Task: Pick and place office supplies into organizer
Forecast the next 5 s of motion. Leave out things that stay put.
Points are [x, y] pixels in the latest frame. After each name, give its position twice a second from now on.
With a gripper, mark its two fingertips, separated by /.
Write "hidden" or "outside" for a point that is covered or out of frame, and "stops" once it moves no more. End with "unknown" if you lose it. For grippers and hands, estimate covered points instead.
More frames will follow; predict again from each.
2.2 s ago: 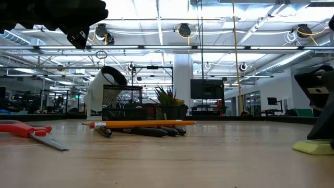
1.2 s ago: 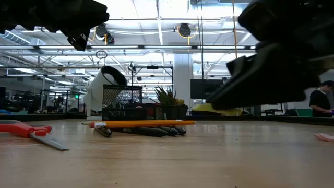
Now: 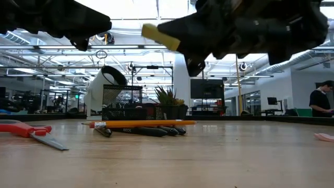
yellow eraser: [161, 37] [149, 54] [139, 64] [133, 81] [131, 100] [130, 109] [129, 118] stops
robot's left gripper: [111, 25]/[108, 20] [109, 35]/[106, 33] outside outside outside outside outside outside outside outside outside
robot's right gripper: [157, 33]/[156, 38] [151, 45]/[151, 49] [134, 68]/[135, 69] [131, 70]/[132, 71] [126, 102]/[128, 102] [124, 103]/[128, 102] [120, 89]/[124, 89] [197, 59]/[192, 62] outside outside outside

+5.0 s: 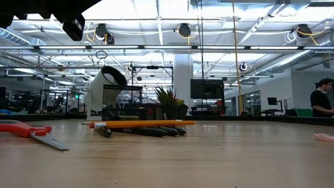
pink sticky notes: [327, 137] [327, 137] [325, 137] [323, 134] [305, 126] [245, 82] [195, 83] [179, 92] [171, 91] [168, 96] [168, 103]
robot's left gripper: outside outside outside outside outside outside outside outside stops
robot's right gripper: outside outside outside outside [309, 109]/[309, 109] [234, 67]/[234, 67] [186, 73]/[185, 73] [170, 82]/[170, 82] [162, 81]/[162, 81] [160, 84]/[160, 84] [158, 93]/[158, 93]

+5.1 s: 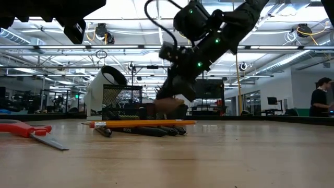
pink sticky notes: [168, 105] [162, 112] stops
orange pencil: [143, 124] [143, 124] [143, 124] [143, 124] [143, 124] [143, 124] [143, 124] [143, 124] [141, 117] [135, 102] [129, 82]
robot's left gripper: [105, 1]/outside [105, 2]/outside [105, 6]/outside [108, 13]/[106, 8] [108, 16]/[106, 10] [108, 16]/[106, 10] [108, 16]/[106, 10] [108, 16]/[106, 10] [108, 16]/[106, 10] [109, 15]/[107, 9] [112, 3]/outside
robot's right gripper: [158, 98]/[158, 97] [154, 95]/[154, 90] [180, 95]/[173, 92] [199, 117]/[191, 112] [195, 117]/[187, 114] [196, 127]/[188, 124] [190, 124]/[183, 121] [188, 123]/[183, 121] [191, 127]/[190, 127] [177, 112]/[176, 112] [159, 87]/[159, 88]

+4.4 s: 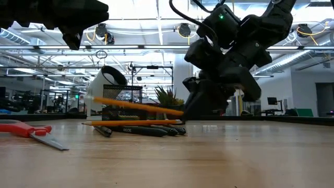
orange pencil: [136, 105] [130, 86] [125, 67] [119, 45] [116, 30] [115, 22] [115, 25] [117, 29] [119, 34] [120, 42] [118, 43]
robot's left gripper: [108, 15]/[106, 9] [112, 4]/outside [93, 9]/outside [86, 20]/[86, 6] [93, 20]/[90, 3] [98, 24]/[97, 7] [101, 22]/[101, 11] [102, 16]/[102, 15] [102, 17]/[102, 15] [103, 23]/[103, 21] [110, 31]/[110, 30]
robot's right gripper: [182, 118]/[181, 117] [161, 90]/[161, 91] [158, 85]/[158, 86] [151, 69]/[151, 70] [149, 59]/[149, 60] [147, 51]/[146, 52] [147, 52]/[147, 54] [147, 54]/[147, 55] [155, 65]/[154, 70] [175, 92]/[174, 96] [177, 86]/[176, 93]

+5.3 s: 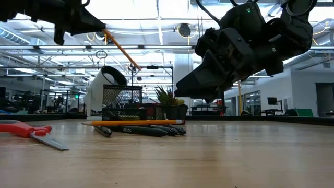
orange pencil: [117, 43] [118, 54] [120, 77] [113, 88] stops
orange pencil: [134, 123] [134, 123] [134, 123] [134, 123] [134, 123] [134, 123] [134, 123] [134, 123] [134, 123] [134, 122] [132, 109]
robot's left gripper: [104, 27]/[104, 26] [111, 36]/[112, 35] [118, 58]/[120, 57] [123, 52]/[128, 48] [120, 31]/[122, 20] [103, 25]/[102, 9] [103, 21]/[102, 5] [103, 20]/[101, 4] [103, 20]/[101, 4] [103, 21]/[101, 5] [102, 24]/[100, 8]
robot's right gripper: [177, 86]/[176, 93] [176, 85]/[175, 92] [176, 85]/[175, 92] [180, 90]/[178, 95] [192, 117]/[187, 115] [185, 109]/[181, 109] [180, 112]/[176, 111] [181, 126]/[177, 125] [179, 124]/[175, 122] [177, 123]/[177, 123] [178, 121]/[178, 121]

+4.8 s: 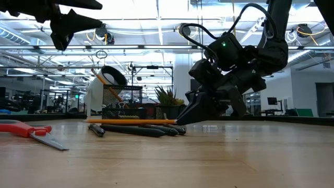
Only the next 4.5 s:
orange pencil: [134, 121] [128, 91] [126, 73] [124, 54] [123, 45] [124, 50] [126, 51] [123, 45] [120, 39] [117, 33]
robot's left gripper: [102, 23]/[100, 8] [97, 18]/outside [74, 41]/[76, 18] [81, 54]/[85, 30] [86, 54]/[90, 28] [86, 55]/[90, 28] [96, 55]/[100, 26] [96, 52]/[98, 31] [100, 45]/[100, 40] [93, 39]/[93, 36]
robot's right gripper: [177, 123]/[176, 122] [177, 97]/[176, 97] [188, 58]/[187, 58] [188, 62]/[187, 62] [189, 63]/[187, 63] [186, 67]/[185, 66] [186, 66]/[184, 66] [188, 65]/[187, 65] [188, 64]/[185, 64] [188, 33]/[183, 35]

